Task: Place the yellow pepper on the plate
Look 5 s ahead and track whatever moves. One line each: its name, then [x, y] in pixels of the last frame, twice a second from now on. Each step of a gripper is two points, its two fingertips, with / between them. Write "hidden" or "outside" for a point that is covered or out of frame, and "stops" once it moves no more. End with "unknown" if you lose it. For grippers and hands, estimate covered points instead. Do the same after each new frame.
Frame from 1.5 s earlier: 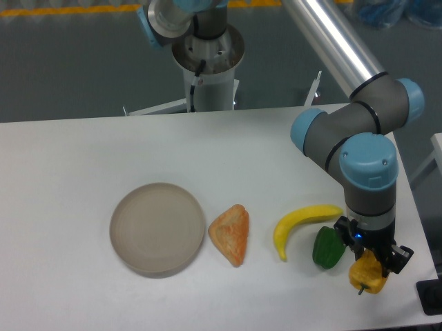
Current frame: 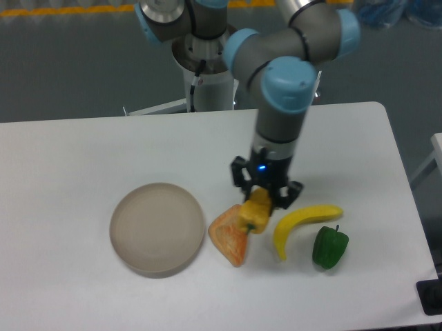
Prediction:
yellow pepper: [255, 211] [212, 222] [169, 233] [159, 235] stops
gripper: [260, 211]/[243, 202] [189, 233]/[171, 228] [173, 236]/[156, 230] [173, 232]/[158, 225] [171, 232]/[156, 225] [171, 233]/[156, 225] [174, 234]/[154, 223] [179, 236]/[147, 219] [225, 227]/[187, 215] [294, 203]/[253, 196] [314, 194]/[274, 185]

